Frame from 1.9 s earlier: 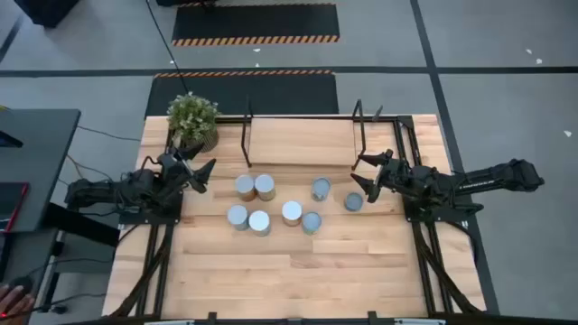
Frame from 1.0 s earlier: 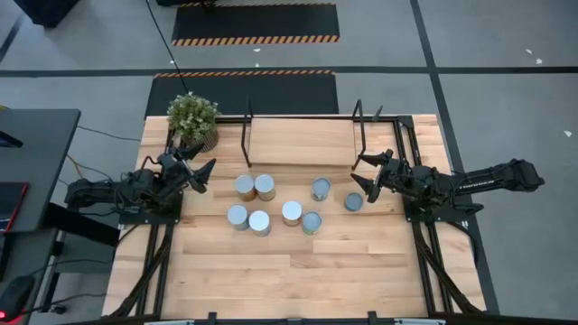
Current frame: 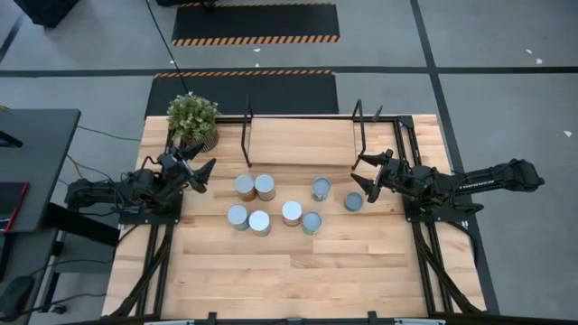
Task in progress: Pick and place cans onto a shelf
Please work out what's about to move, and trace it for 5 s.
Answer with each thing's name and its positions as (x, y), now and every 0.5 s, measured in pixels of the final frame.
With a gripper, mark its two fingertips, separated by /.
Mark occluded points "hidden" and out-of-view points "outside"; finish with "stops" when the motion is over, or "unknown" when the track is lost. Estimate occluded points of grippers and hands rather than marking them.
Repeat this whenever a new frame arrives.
robot's left gripper: (204, 144)/(215, 159) (215, 168)/(210, 191) (220, 172)/(216, 196) (216, 164)/(215, 188) (219, 166)/(217, 188) (217, 162)/(218, 185) (217, 162)/(218, 185) (218, 163)/(219, 185) (218, 163)/(219, 185) (220, 164)/(220, 186) (222, 167)/(221, 187)
robot's right gripper: (350, 173)/(358, 155) (352, 174)/(353, 156) (327, 181)/(328, 161) (312, 182)/(314, 161) (302, 209)/(301, 187) (287, 215)/(286, 192) (267, 203)/(267, 181) (267, 196)/(266, 173) (265, 194)/(266, 171) (264, 195)/(265, 172) (263, 200)/(263, 178)

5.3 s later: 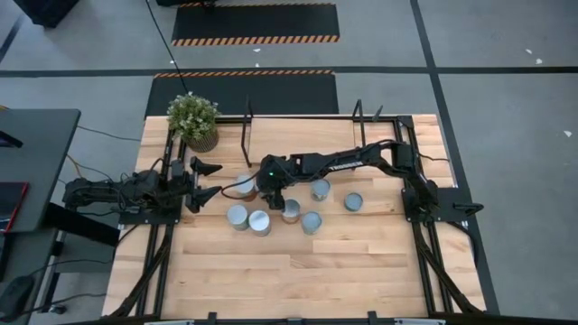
olive-labelled can: (266, 187) (268, 164) (266, 149) (264, 134) (263, 128) stops
orange-labelled can: (246, 188) (246, 188) (246, 188) (246, 188) (246, 188) (246, 188) (246, 188) (246, 188) (246, 188) (246, 188) (262, 189)
robot's left gripper: (222, 167)/(222, 186) (222, 167)/(222, 186) (222, 166)/(222, 185) (221, 165)/(222, 184) (221, 165)/(222, 184) (221, 165)/(222, 185) (223, 167)/(224, 186) (223, 165)/(229, 182) (218, 167)/(231, 181) (219, 172)/(234, 185) (243, 173)/(257, 187)
robot's right gripper: (263, 196)/(262, 178) (260, 171)/(261, 152) (260, 136)/(262, 119) (257, 133)/(259, 117) (258, 132)/(259, 113) (260, 127)/(262, 106) (261, 149)/(260, 127) (269, 185)/(265, 163) (275, 195)/(272, 174) (280, 193)/(277, 171) (281, 183)/(281, 162)

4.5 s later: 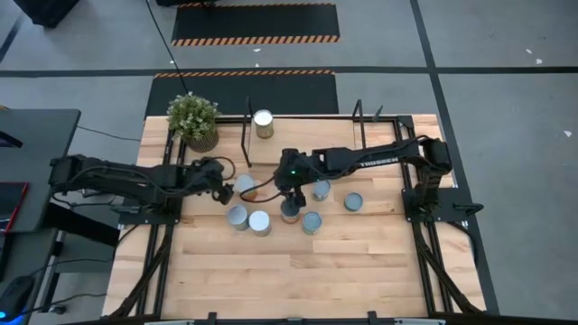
orange-labelled can: (246, 188) (262, 189) (275, 190) (274, 189) (272, 185) (273, 184) (275, 183) (274, 175) (273, 162) (271, 149) (266, 147)
robot's left gripper: (219, 172)/(234, 185) (243, 173)/(257, 187) (251, 176)/(263, 191) (251, 176)/(263, 192) (250, 178)/(262, 194) (248, 172)/(262, 187) (251, 166)/(265, 181) (251, 166)/(264, 183) (257, 170)/(266, 194) (266, 180)/(268, 206) (248, 172)/(251, 197)
robot's right gripper: (280, 193)/(277, 171) (281, 183)/(281, 162) (284, 188)/(283, 167) (286, 188)/(283, 168) (290, 175)/(287, 155) (288, 185)/(283, 165) (280, 190)/(274, 170) (278, 184)/(274, 166) (270, 167)/(269, 148) (272, 156)/(273, 137) (266, 154)/(267, 136)

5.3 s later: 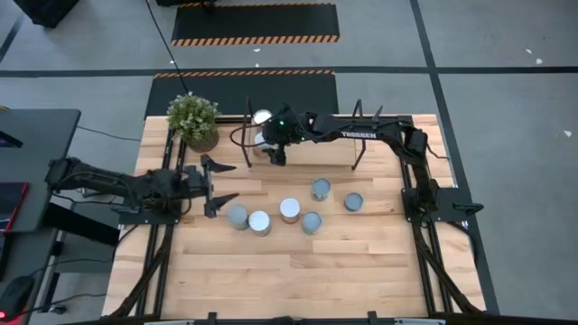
robot's left gripper: (236, 168)/(239, 193) (231, 166)/(234, 191) (231, 166)/(234, 191) (231, 166)/(234, 191) (232, 166)/(235, 191) (226, 154)/(237, 173) (216, 141)/(233, 150) (227, 140)/(240, 148) (232, 140)/(245, 143) (235, 138)/(248, 143) (231, 134)/(245, 141)
robot's right gripper: (262, 151)/(265, 133) (264, 151)/(267, 133) (264, 148)/(267, 127) (281, 147)/(285, 126) (278, 146)/(282, 126) (285, 148)/(288, 127) (287, 151)/(290, 129) (285, 157)/(288, 134) (285, 159)/(287, 136) (285, 159)/(287, 136) (284, 166)/(285, 144)

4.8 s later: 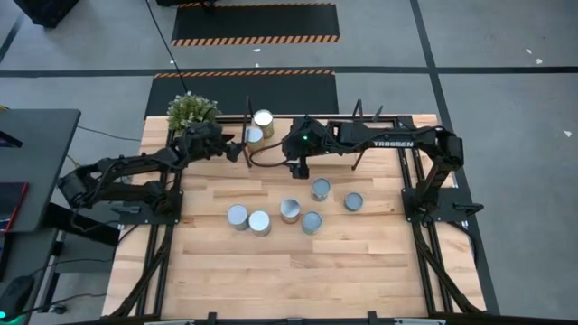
robot's left gripper: (235, 137)/(248, 144) (225, 132)/(242, 138) (224, 128)/(242, 135) (231, 130)/(248, 138) (227, 128)/(245, 138) (227, 128)/(244, 137) (232, 130)/(248, 141) (228, 138)/(244, 151) (247, 183)/(248, 203) (245, 186)/(245, 207) (217, 202)/(218, 226)
robot's right gripper: (282, 164)/(283, 141) (283, 164)/(284, 142) (282, 165)/(283, 142) (282, 165)/(283, 143) (284, 165)/(285, 143) (282, 167)/(283, 145) (283, 167)/(284, 145) (283, 174)/(283, 151) (297, 183)/(296, 159) (303, 185)/(304, 161) (305, 187)/(306, 164)

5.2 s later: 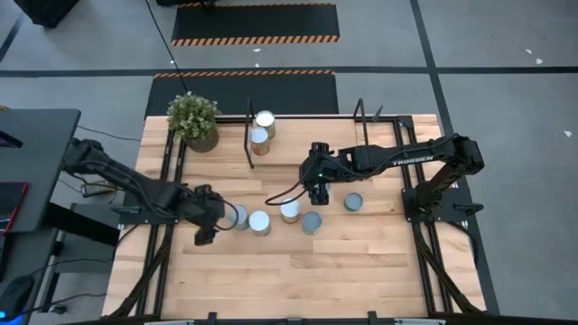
grey can: (238, 218) (238, 218) (240, 214) (249, 197) (269, 183) (287, 168) (296, 164) (297, 162) (296, 159) (292, 152) (289, 146)
robot's left gripper: (218, 207)/(219, 230) (232, 207)/(232, 230) (237, 208)/(238, 227) (243, 189)/(245, 205) (261, 175)/(264, 192) (280, 160)/(282, 177) (285, 155)/(289, 172) (287, 154)/(290, 172) (288, 154)/(291, 177) (265, 143)/(272, 166) (260, 159)/(266, 182)
robot's right gripper: (303, 187)/(304, 164) (303, 188)/(303, 165) (301, 188)/(301, 164) (301, 185)/(300, 162) (292, 180)/(292, 158) (297, 175)/(297, 153) (291, 175)/(291, 152) (290, 172)/(290, 152) (291, 171)/(290, 151) (293, 160)/(294, 140) (284, 154)/(285, 136)

